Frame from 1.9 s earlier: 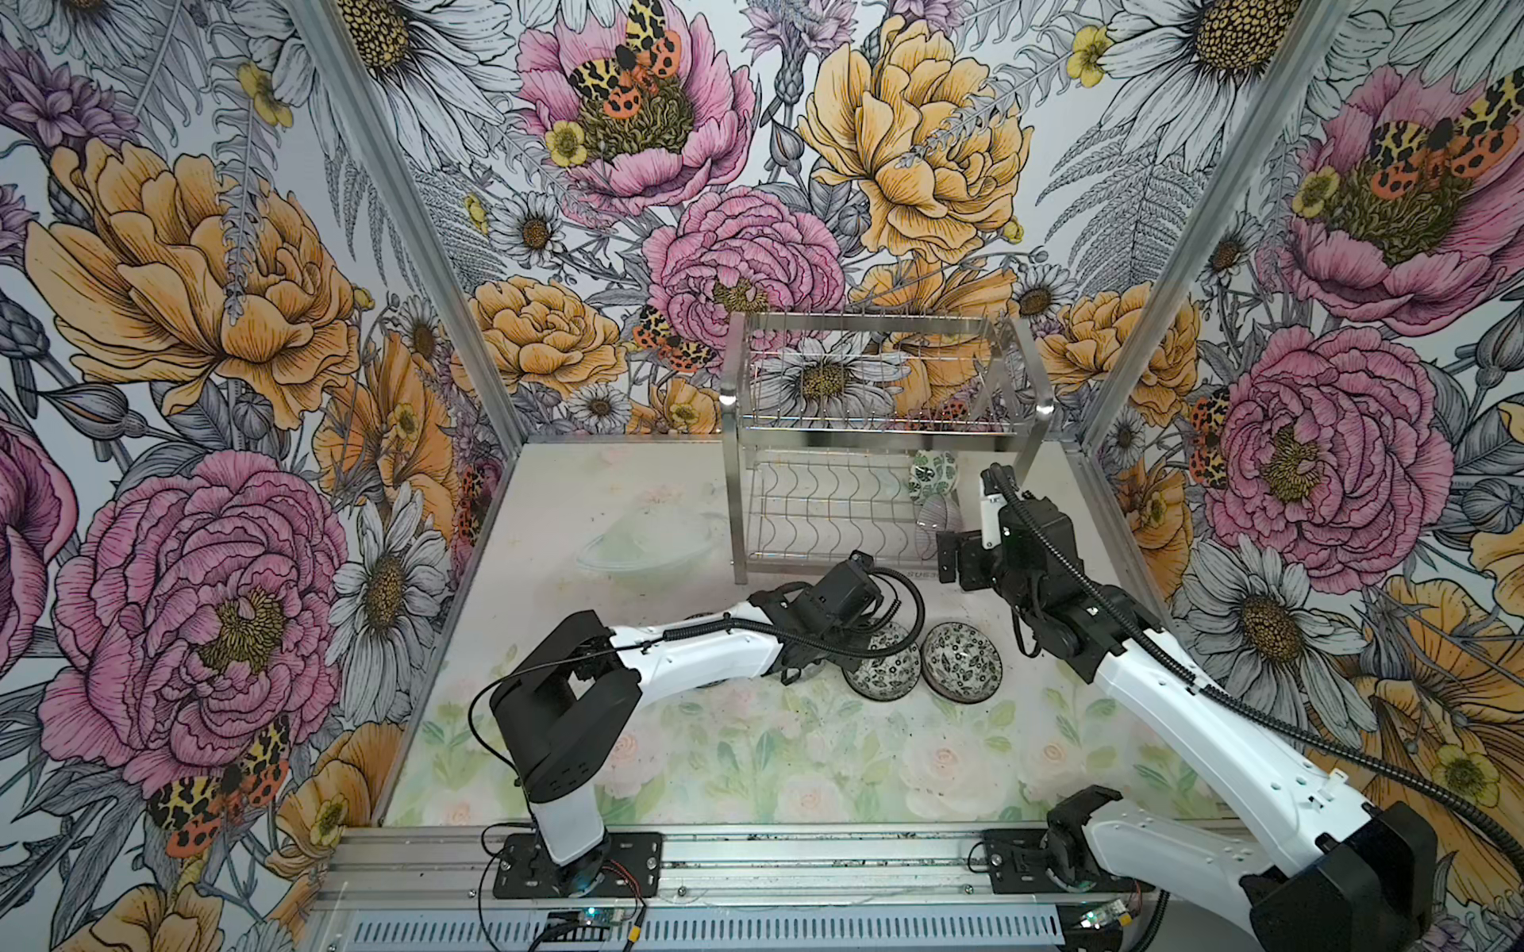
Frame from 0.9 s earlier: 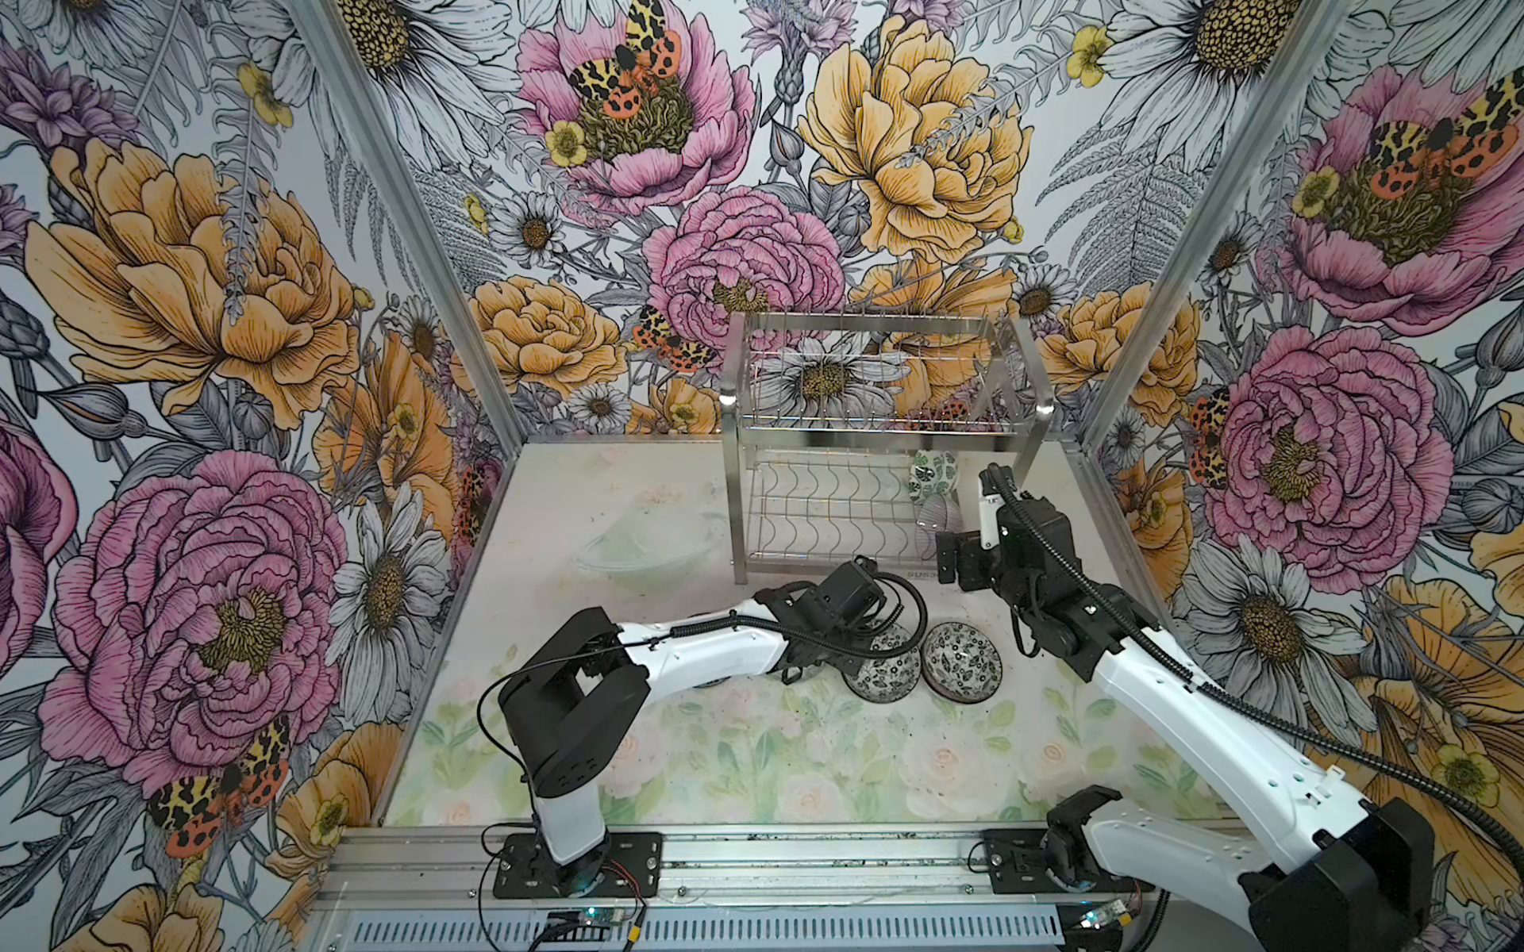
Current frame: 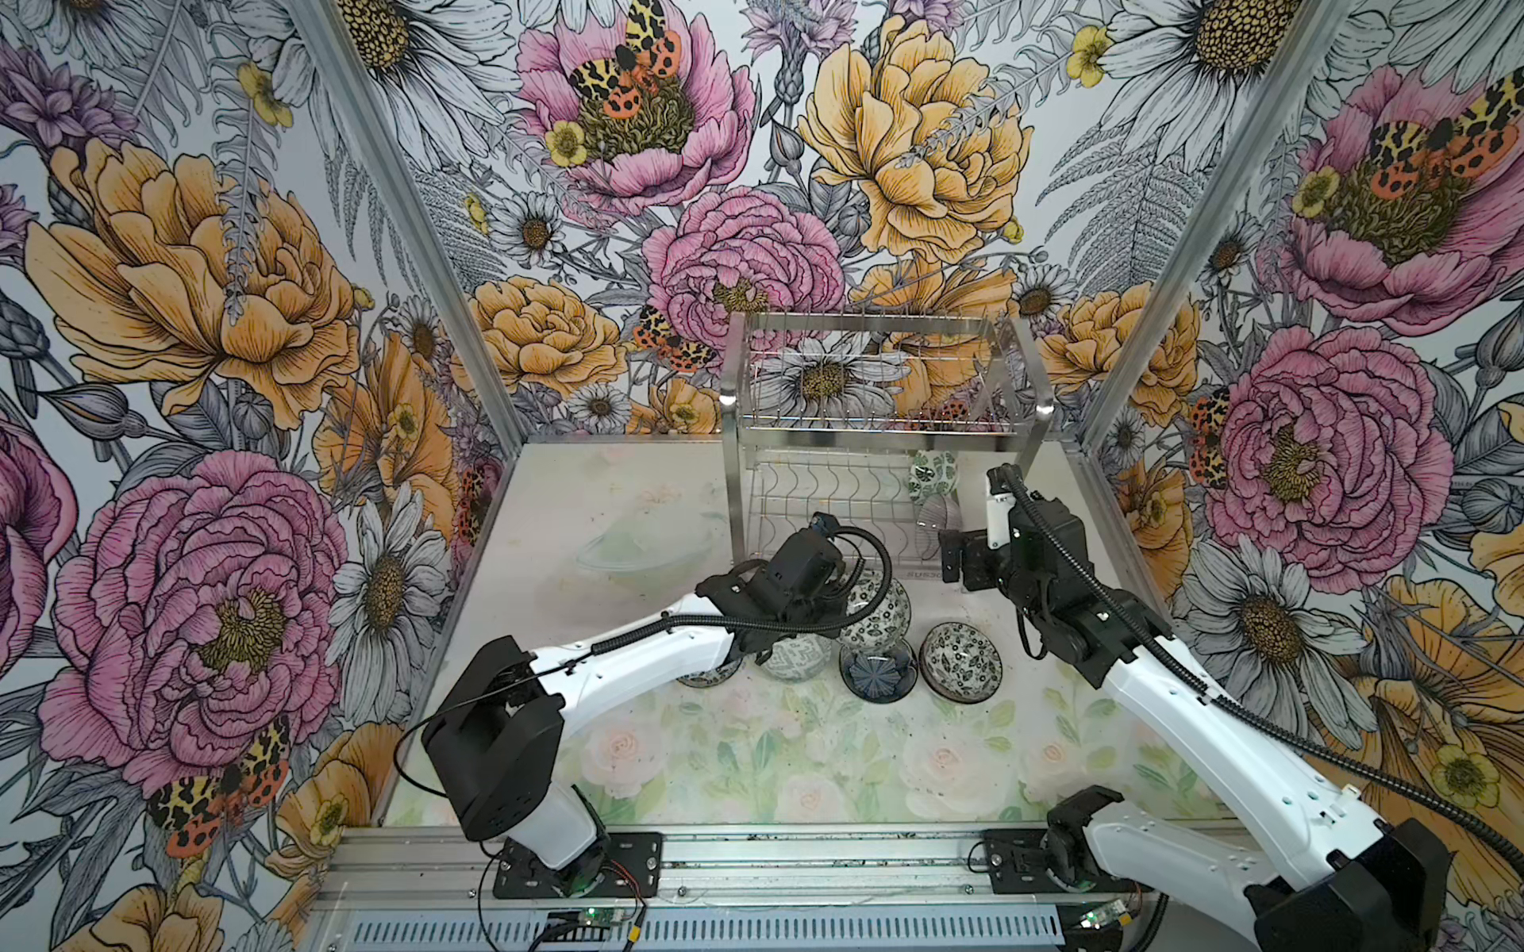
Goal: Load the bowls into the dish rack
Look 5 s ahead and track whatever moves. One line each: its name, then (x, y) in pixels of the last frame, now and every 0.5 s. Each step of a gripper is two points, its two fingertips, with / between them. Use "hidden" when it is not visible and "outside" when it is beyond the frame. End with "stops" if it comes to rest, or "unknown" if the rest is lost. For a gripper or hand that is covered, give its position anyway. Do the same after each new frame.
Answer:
black-and-white leaf-patterned bowl: (872, 616) (841, 545) (843, 535) (853, 531) (864, 531) (891, 535) (895, 525) (899, 514) (900, 500) (900, 488) (900, 482)
robot's left gripper: (833, 594)/(837, 596) (803, 543)/(808, 542) (817, 532)/(822, 532) (825, 527)/(830, 526) (823, 528)/(838, 528) (717, 500)/(789, 509) (647, 522)/(718, 521) (644, 522)/(713, 522) (636, 522)/(705, 520) stops
robot's right gripper: (941, 533)/(1008, 524) (902, 540)/(964, 526) (870, 533)/(918, 528) (875, 524)/(886, 525) (889, 525)/(895, 525) (924, 526)/(931, 525) (922, 517)/(928, 515) (889, 490)/(894, 487) (892, 472)/(896, 469) (899, 452)/(902, 450) (904, 448)/(908, 445)

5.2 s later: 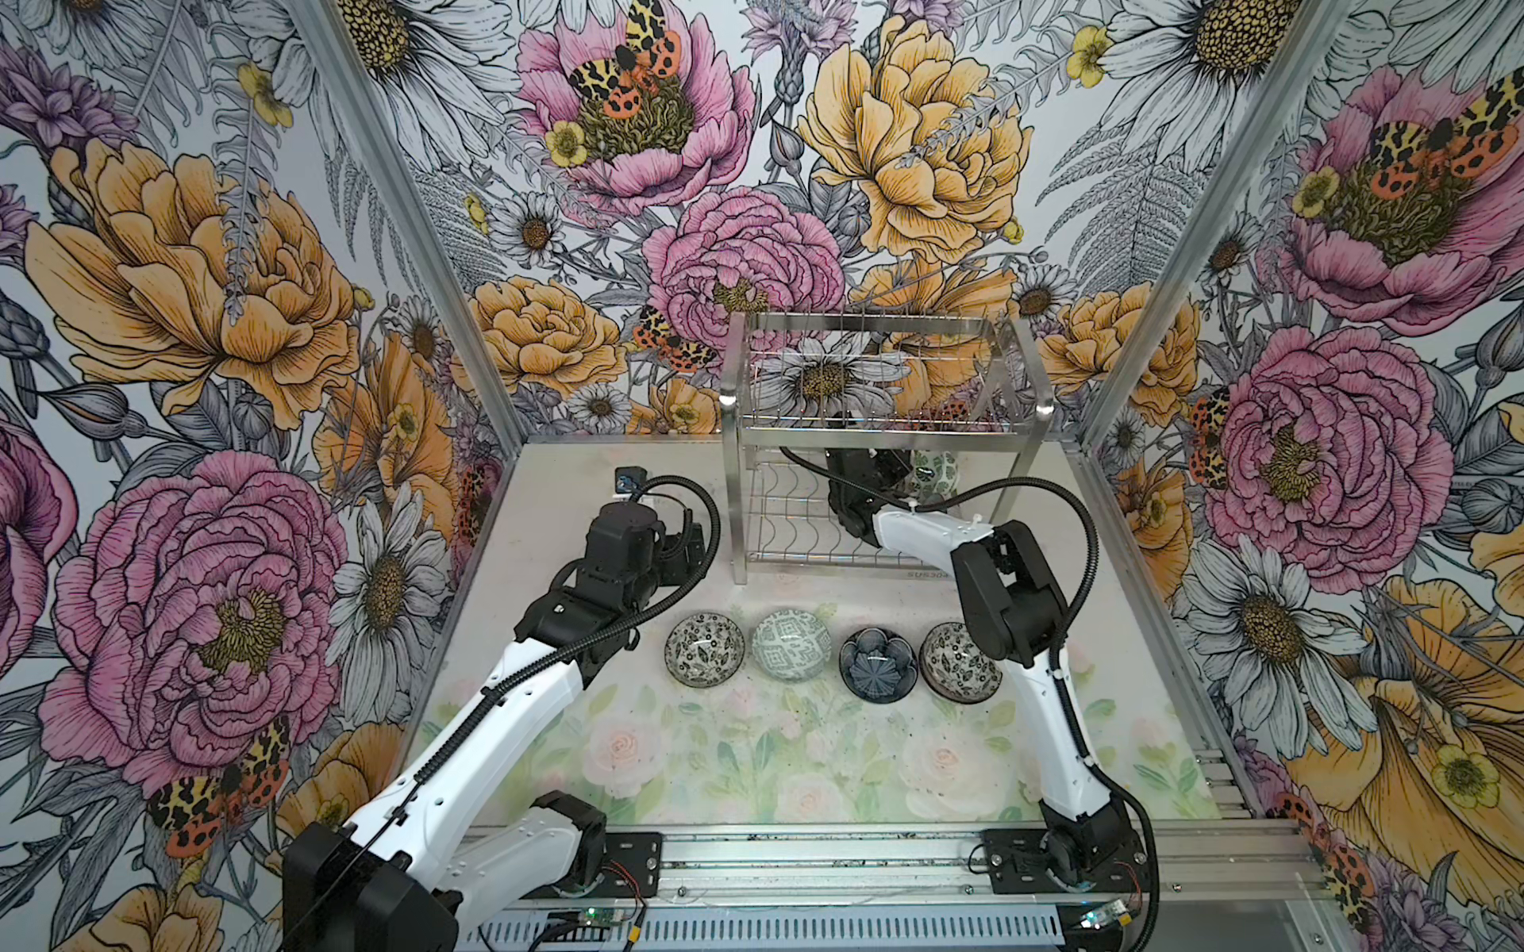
robot's left gripper: (631, 532)/(698, 529) (629, 534)/(696, 531) (631, 534)/(698, 531) (632, 533)/(699, 530) (634, 538)/(700, 535) (630, 536)/(697, 532) (641, 546)/(708, 546) (672, 552)/(740, 560) (774, 566)/(838, 587) (855, 593)/(915, 621) (902, 629)/(952, 655)
robot's right gripper: (908, 445)/(911, 442) (906, 446)/(910, 444) (906, 449)/(910, 446) (896, 451)/(904, 446) (891, 456)/(907, 446) (865, 476)/(903, 448) (845, 514)/(891, 476) (898, 506)/(967, 481) (934, 525)/(1002, 511) (945, 521)/(1014, 510) (955, 516)/(1026, 505)

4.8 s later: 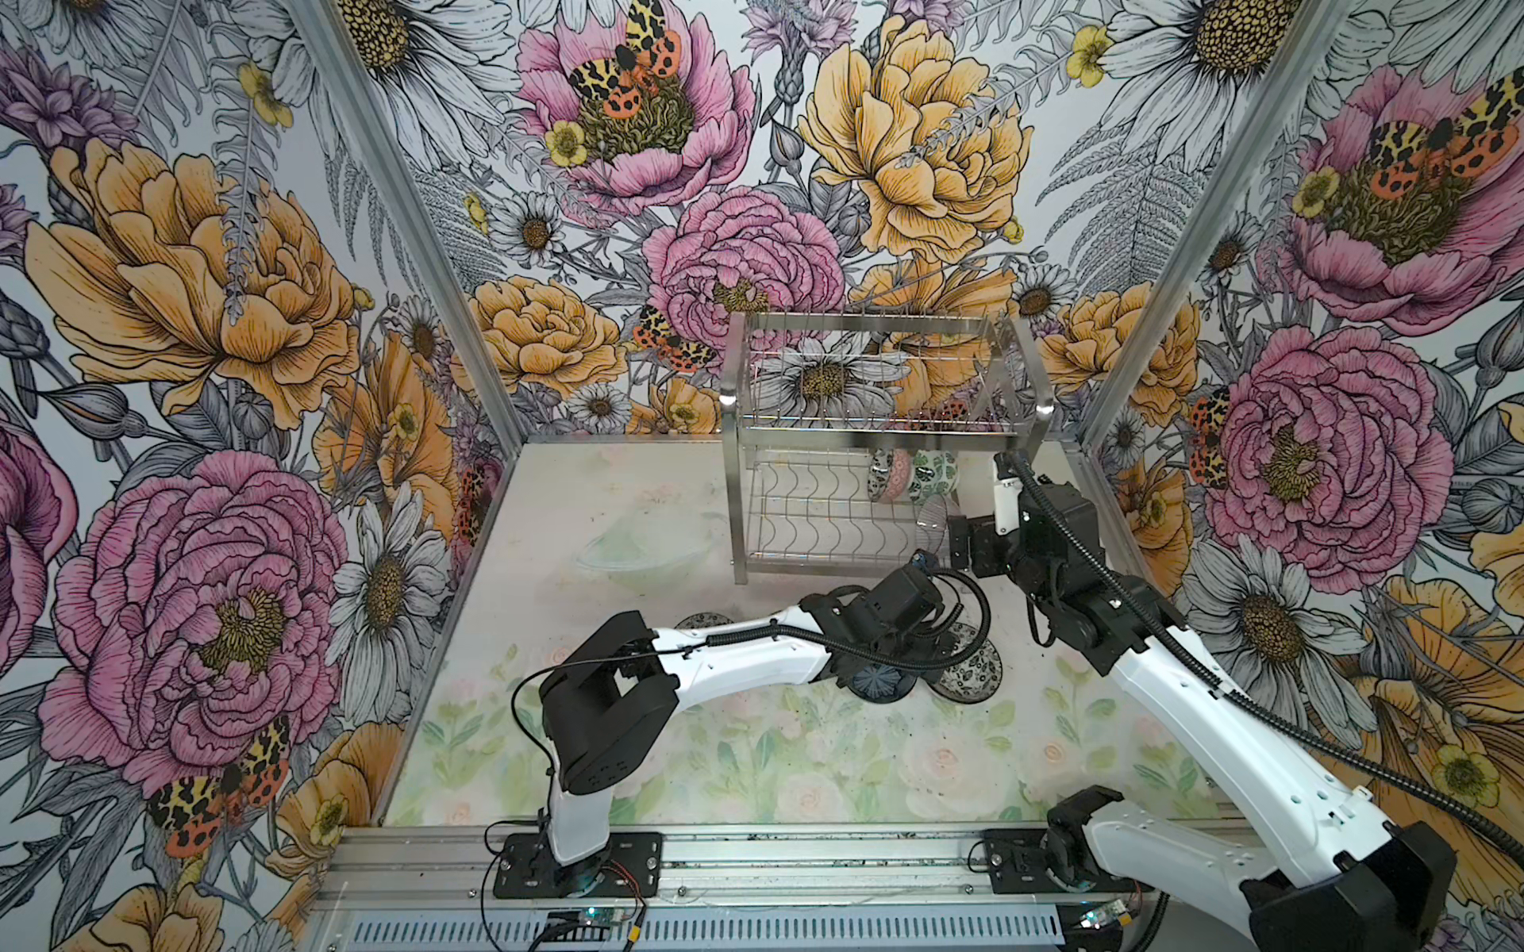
black-and-white leaf-patterned bowl: (960, 662) (960, 662) (961, 662) (962, 663) (964, 665) (964, 661) (957, 632) (899, 595) (828, 561) (816, 548) (815, 541)
robot's left gripper: (893, 619)/(950, 649) (914, 631)/(955, 653) (924, 642)/(953, 657) (927, 645)/(937, 651) (932, 642)/(936, 644) (931, 640)/(935, 641) (925, 605)/(928, 607) (859, 568)/(862, 569) (780, 553)/(784, 553) (777, 539)/(781, 539) (780, 531)/(784, 531)
robot's right gripper: (951, 519)/(1021, 508) (957, 513)/(1028, 502) (959, 508)/(1029, 498) (960, 507)/(1031, 497) (960, 507)/(1031, 497) (961, 507)/(1031, 497) (963, 506)/(1034, 497) (963, 506)/(1033, 497) (926, 516)/(989, 506) (862, 526)/(917, 516) (842, 524)/(883, 521)

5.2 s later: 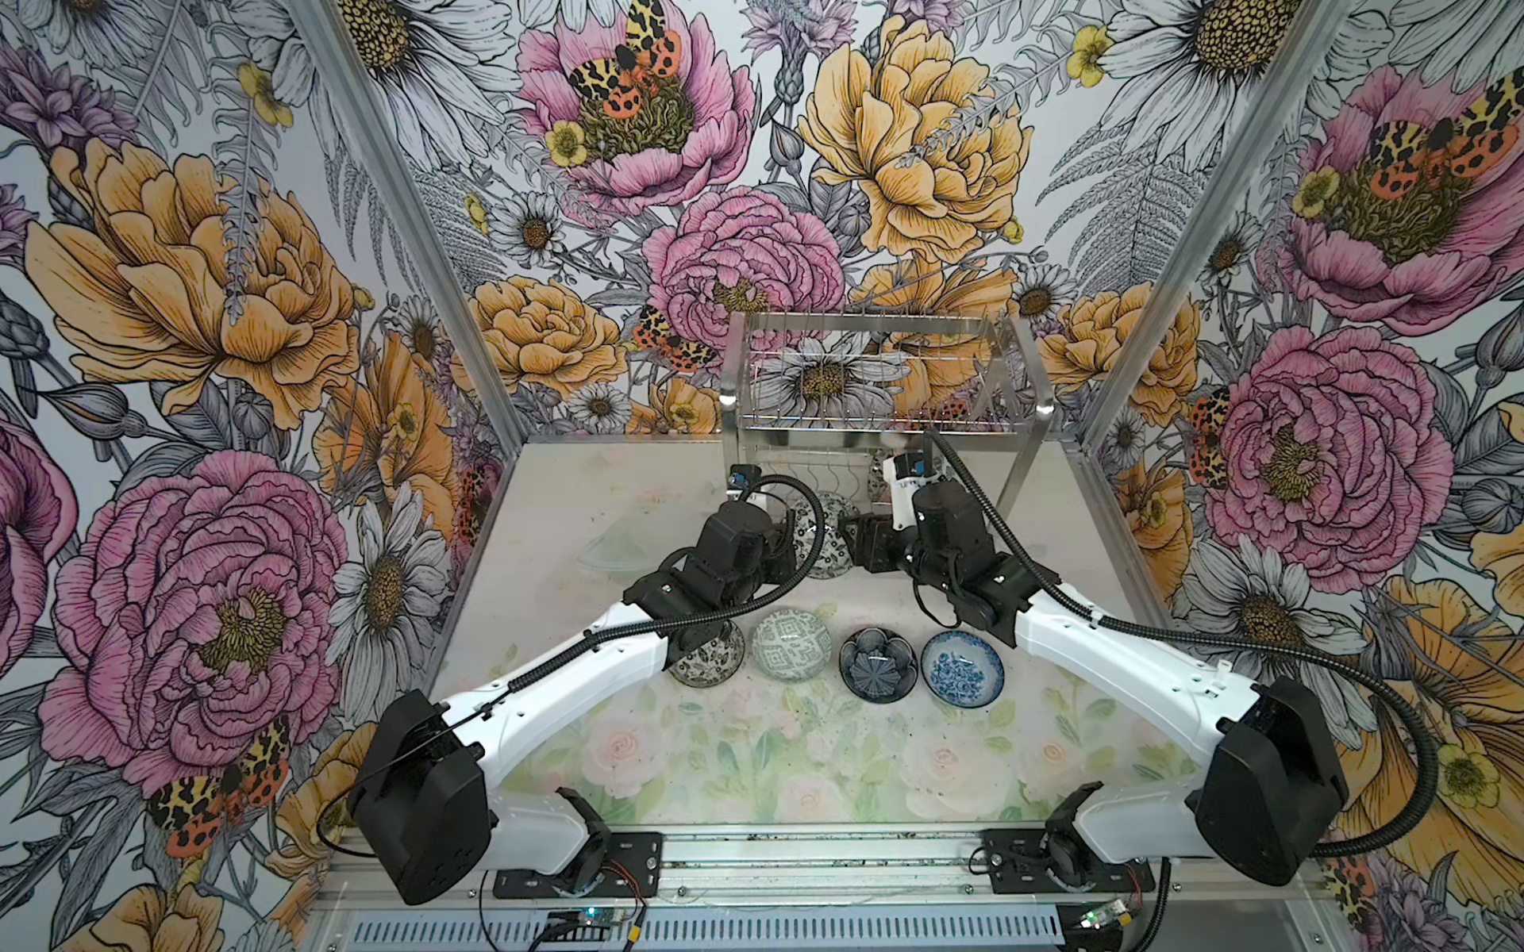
black-and-white leaf-patterned bowl: (817, 538) (822, 538) (833, 544) (858, 539) (888, 519) (892, 507) stops
robot's left gripper: (781, 528)/(785, 529) (783, 527)/(786, 527) (783, 530)/(795, 531) (704, 517)/(773, 523) (647, 524)/(717, 524) (638, 528)/(708, 528) (643, 532)/(711, 533) (644, 542)/(712, 543) stops
robot's right gripper: (839, 525)/(874, 523) (836, 527)/(847, 526) (847, 530)/(853, 530) (890, 530)/(897, 530) (921, 518)/(927, 516) (919, 505)/(924, 502) (928, 503)/(933, 501) (928, 503)/(933, 501) (925, 499)/(930, 497) (922, 499)/(926, 496) (911, 501)/(922, 495)

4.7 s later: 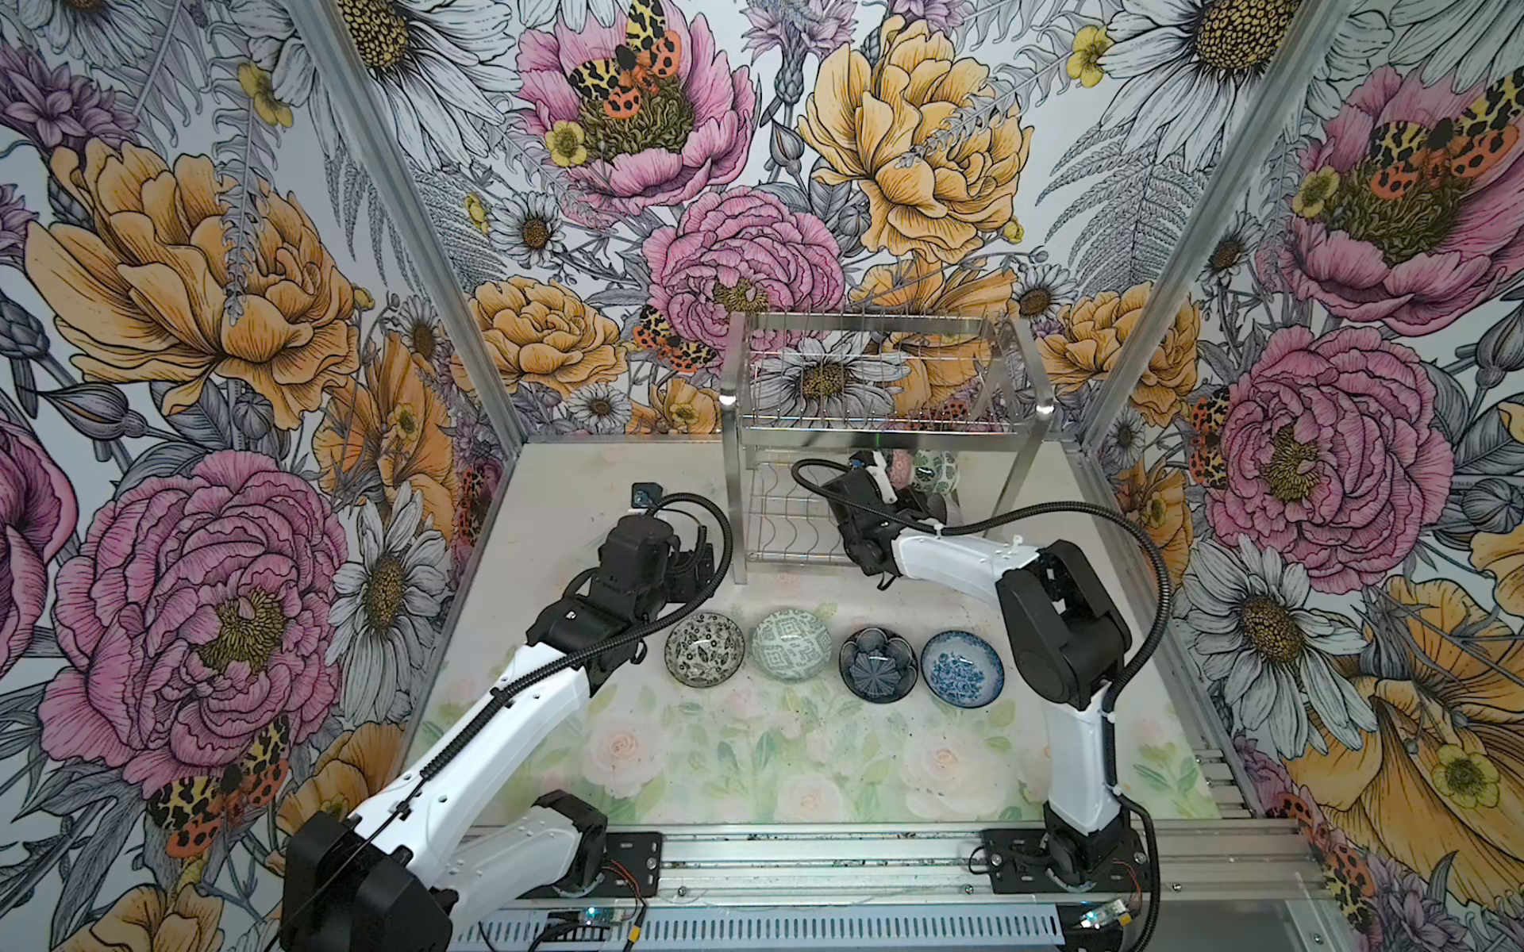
black-and-white leaf-patterned bowl: (705, 647) (705, 647) (705, 647) (705, 647) (705, 647) (705, 647) (705, 646) (705, 643) (705, 641) (703, 595) (773, 566)
robot's left gripper: (640, 549)/(708, 549) (640, 548)/(707, 549) (638, 547)/(706, 546) (633, 570)/(700, 567) (628, 619)/(693, 609) (628, 661)/(687, 642) (654, 655)/(685, 644) (666, 647)/(677, 643) (671, 646)/(675, 645) (655, 601)/(659, 601) (729, 549)/(733, 550)
robot's right gripper: (917, 500)/(924, 496) (906, 503)/(921, 495) (894, 508)/(932, 490) (879, 528)/(934, 500) (870, 531)/(935, 509) (893, 517)/(960, 506) (893, 518)/(959, 508) (891, 520)/(956, 509) (893, 519)/(958, 509) (890, 523)/(955, 511) (866, 531)/(927, 513)

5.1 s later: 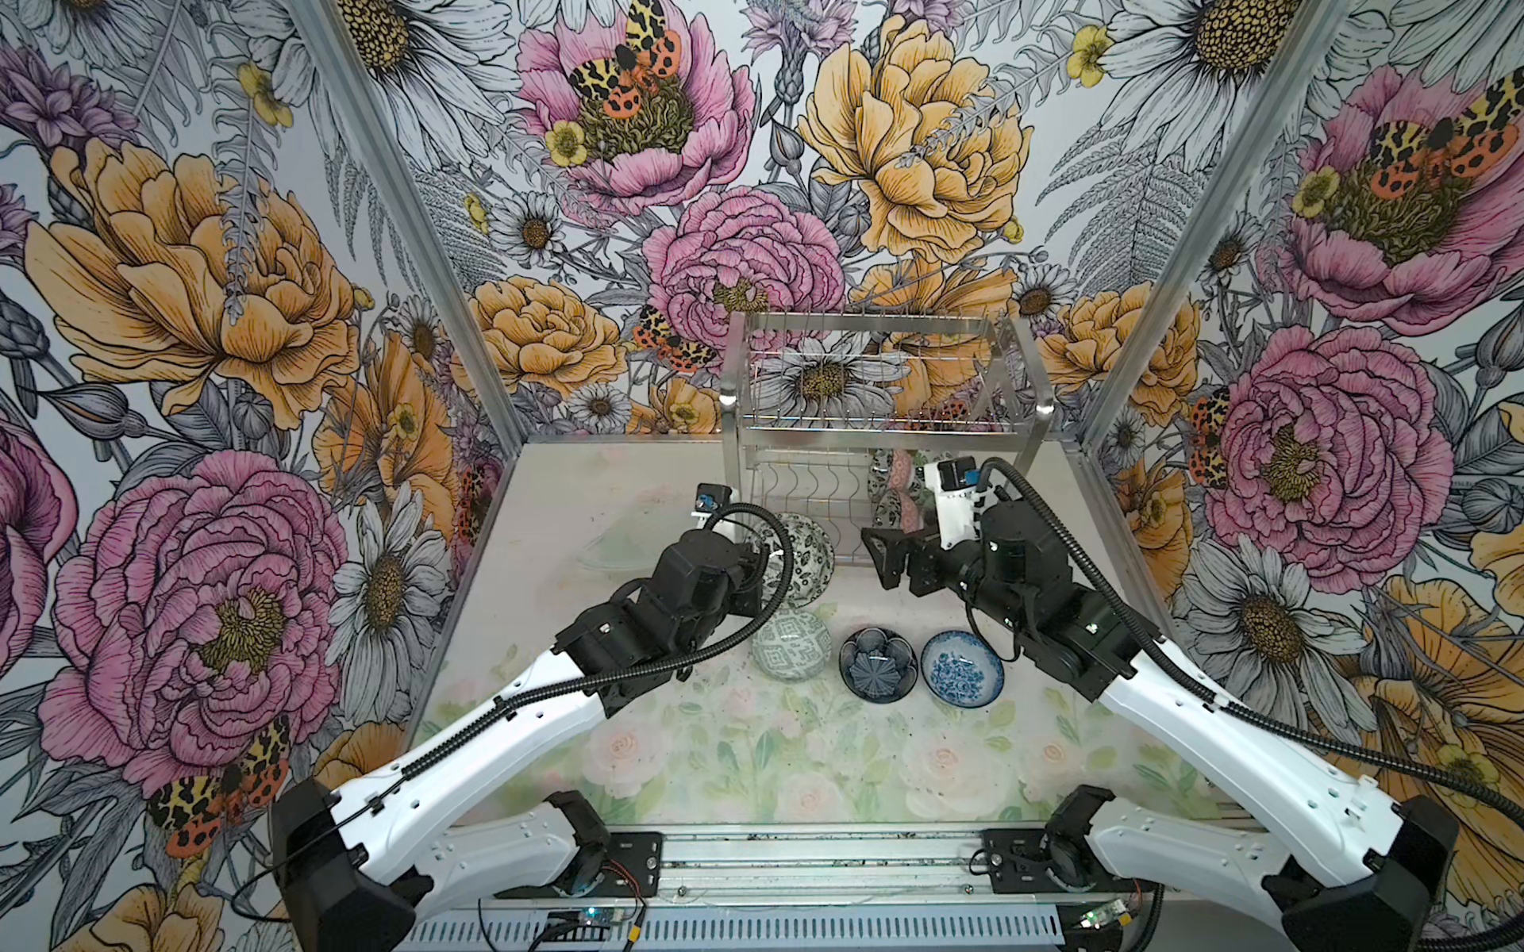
black-and-white leaf-patterned bowl: (791, 562) (815, 549) (821, 545) (838, 544) (851, 537) (857, 528) (861, 517) (858, 501) (857, 491) stops
robot's left gripper: (744, 547)/(749, 548) (782, 526)/(786, 527) (792, 522)/(796, 523) (732, 513)/(800, 522) (661, 530)/(730, 532) (644, 529)/(713, 533) stops
robot's right gripper: (863, 533)/(923, 516) (839, 539)/(886, 531) (861, 531)/(863, 531) (865, 537)/(868, 537) (896, 531)/(900, 530) (862, 513)/(865, 511) (869, 490)/(871, 489) (862, 463)/(864, 461) (862, 452)/(864, 450) (857, 440)/(859, 438) (869, 439)/(871, 438)

